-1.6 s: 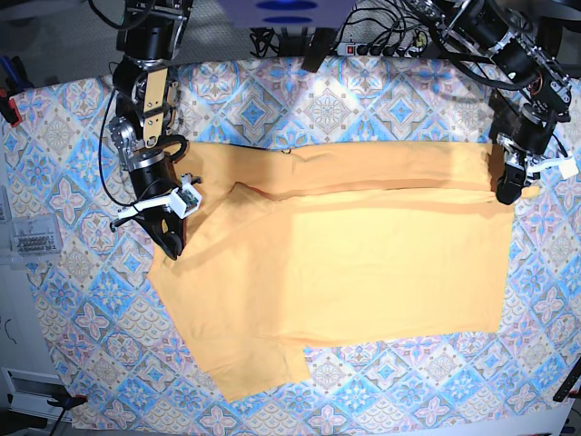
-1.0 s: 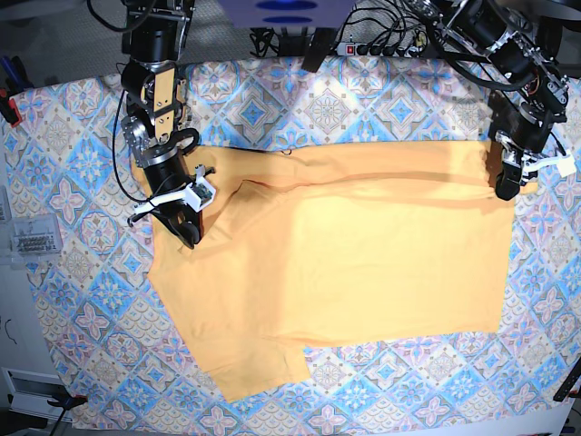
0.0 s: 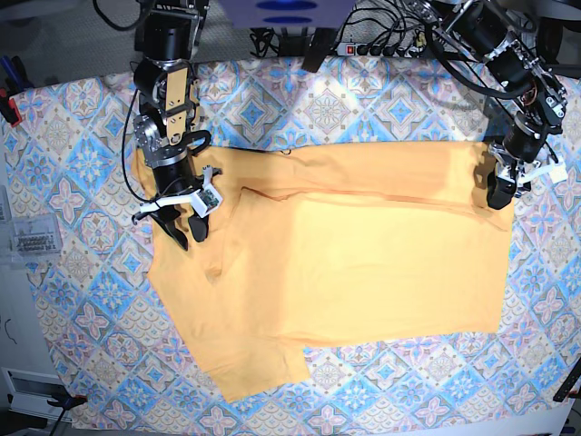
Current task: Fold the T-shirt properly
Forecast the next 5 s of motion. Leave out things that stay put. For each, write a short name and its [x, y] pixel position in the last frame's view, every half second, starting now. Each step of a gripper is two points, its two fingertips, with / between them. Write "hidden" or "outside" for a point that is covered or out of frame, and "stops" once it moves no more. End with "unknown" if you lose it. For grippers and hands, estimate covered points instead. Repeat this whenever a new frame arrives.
yellow T-shirt: [321, 253] [321, 253] [321, 253] [321, 253] [321, 253] [321, 253] [321, 253] [321, 253] [321, 251] [319, 244] [310, 234]
robot's left gripper: [481, 196]/[481, 208] [461, 202]/[461, 202] [451, 191]/[451, 192] [458, 193]/[458, 194] [464, 186]/[464, 187] [444, 183]/[444, 184] [441, 199]/[440, 199] [428, 172]/[427, 172] [424, 160]/[423, 160] [422, 141]/[422, 141] [424, 115]/[423, 115]
robot's right gripper: [192, 237]/[177, 246] [190, 189]/[182, 194] [198, 191]/[198, 191] [191, 197]/[191, 198] [193, 191]/[192, 192] [197, 184]/[196, 184] [198, 178]/[197, 179] [204, 167]/[204, 168] [210, 158]/[209, 159] [197, 133]/[197, 134] [191, 118]/[190, 119]

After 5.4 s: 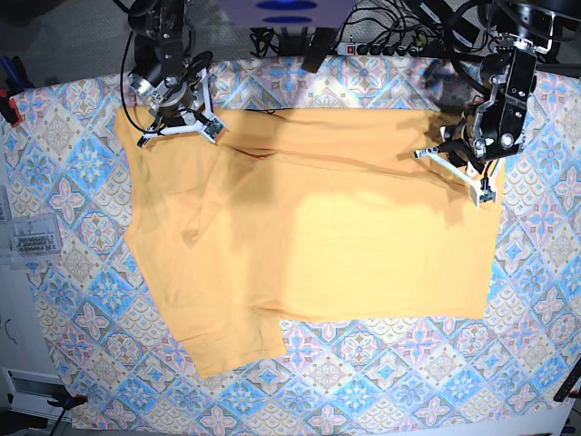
yellow T-shirt: [303, 225] [305, 226] [307, 227] [307, 227] [304, 222] [300, 215] [298, 214] [297, 212] [297, 212] [297, 211] [297, 207]
robot's left gripper: [435, 139]/[435, 139] [441, 166]/[440, 166] [445, 175]/[444, 174] [433, 164]/[433, 164] [437, 113]/[436, 112] [428, 104]/[428, 103] [434, 84]/[434, 84] [451, 127]/[451, 127] [434, 134]/[434, 133] [438, 106]/[438, 105] [435, 83]/[435, 82]
robot's right gripper: [178, 117]/[177, 117] [181, 130]/[180, 131] [192, 139]/[191, 140] [208, 137]/[207, 137] [179, 112]/[178, 113] [169, 103]/[169, 104] [168, 100]/[168, 101] [162, 101]/[161, 102] stops

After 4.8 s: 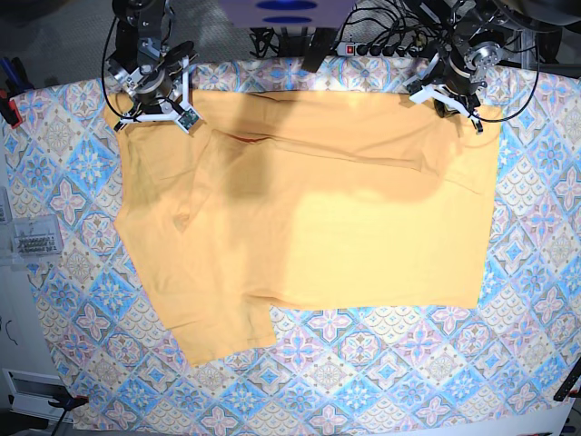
yellow T-shirt: [297, 210] [298, 203] [297, 198] [296, 195] [295, 194] [294, 190] [292, 185] stops
robot's left gripper: [437, 91]/[437, 90] [426, 65]/[425, 64] [422, 50]/[422, 49] [425, 55]/[425, 54] [425, 54]/[425, 53] [425, 55]/[425, 54] [424, 53]/[424, 52] [428, 70]/[428, 70] [432, 92]/[432, 91] [444, 176]/[443, 176] [460, 210]/[460, 209]
robot's right gripper: [162, 106]/[161, 107] [156, 103]/[155, 104] [152, 99]/[152, 99] [146, 92]/[145, 93] [156, 127]/[155, 128] [150, 100]/[150, 101] [153, 109]/[153, 109] [153, 112]/[153, 113] [152, 114]/[152, 114] [152, 172]/[151, 173] [154, 220]/[153, 221]

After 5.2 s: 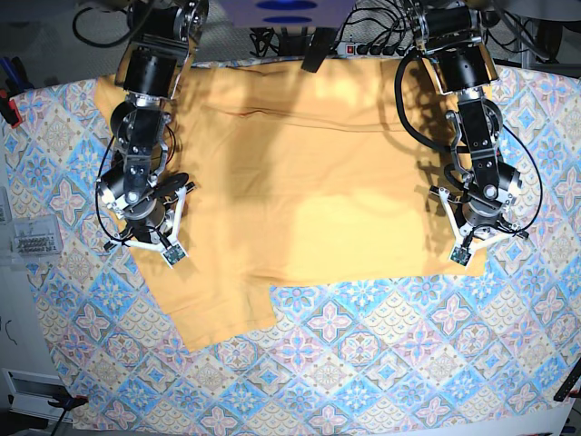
robot's left gripper: [463, 224]/[462, 224] [469, 243]/[468, 242] [479, 233]/[465, 231] [497, 252]/[476, 251] [480, 231]/[462, 234] [483, 239]/[466, 244] [475, 233]/[459, 240] [464, 235]/[448, 242] [452, 236]/[451, 236] [449, 228]/[448, 228] [445, 213]/[444, 213]
robot's right gripper: [159, 231]/[159, 231] [166, 241]/[166, 242] [165, 240]/[164, 240] [164, 230]/[164, 231] [156, 224]/[155, 224] [157, 225]/[156, 226] [156, 225]/[155, 225] [156, 225]/[155, 225] [161, 226]/[160, 226] [147, 249]/[143, 250] [158, 275]/[155, 276]

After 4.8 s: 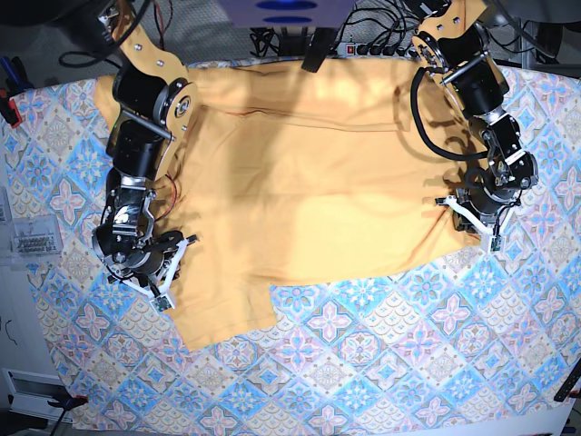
yellow T-shirt: [290, 182] [289, 181] [289, 181] [289, 181] [289, 181] [289, 180] [288, 180] [286, 178] [284, 165] [281, 149] [277, 138]
robot's left gripper: [445, 219]/[444, 219] [445, 210]/[444, 210] [444, 204]/[443, 204] [444, 203]/[443, 203] [446, 205]/[445, 205] [446, 202]/[445, 202] [446, 201]/[445, 200] [442, 202]/[441, 202] [451, 202]/[450, 202] [469, 189]/[468, 189] [471, 168]/[470, 168]
robot's right gripper: [167, 262]/[163, 264] [153, 274]/[150, 275] [152, 273]/[128, 279] [166, 256]/[142, 262] [152, 255]/[129, 257] [158, 251]/[136, 255] [158, 250]/[152, 251] [139, 252]/[138, 252] [114, 232]/[112, 232] [102, 213]/[101, 213] [86, 193]/[85, 193]

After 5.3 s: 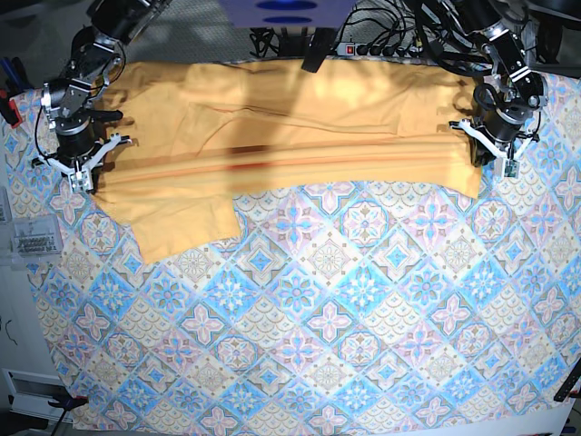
yellow T-shirt: [275, 134] [275, 131] [274, 129] [275, 125] stops
robot's left gripper: [470, 155]/[469, 155] [470, 149]/[469, 149] [466, 144]/[465, 143] [480, 147]/[479, 146] [482, 129]/[480, 129] [476, 117]/[475, 117] [485, 120]/[470, 118] [477, 137]/[461, 136] [477, 132]/[462, 130] stops
robot's right gripper: [87, 184]/[85, 184] [93, 168]/[92, 168] [96, 154]/[95, 155] [100, 151]/[98, 151] [101, 150]/[100, 150] [101, 150]/[99, 150] [103, 152]/[86, 155] [98, 176]/[76, 178] [118, 213]/[94, 217] [157, 219]/[137, 229] [173, 234]/[153, 243]

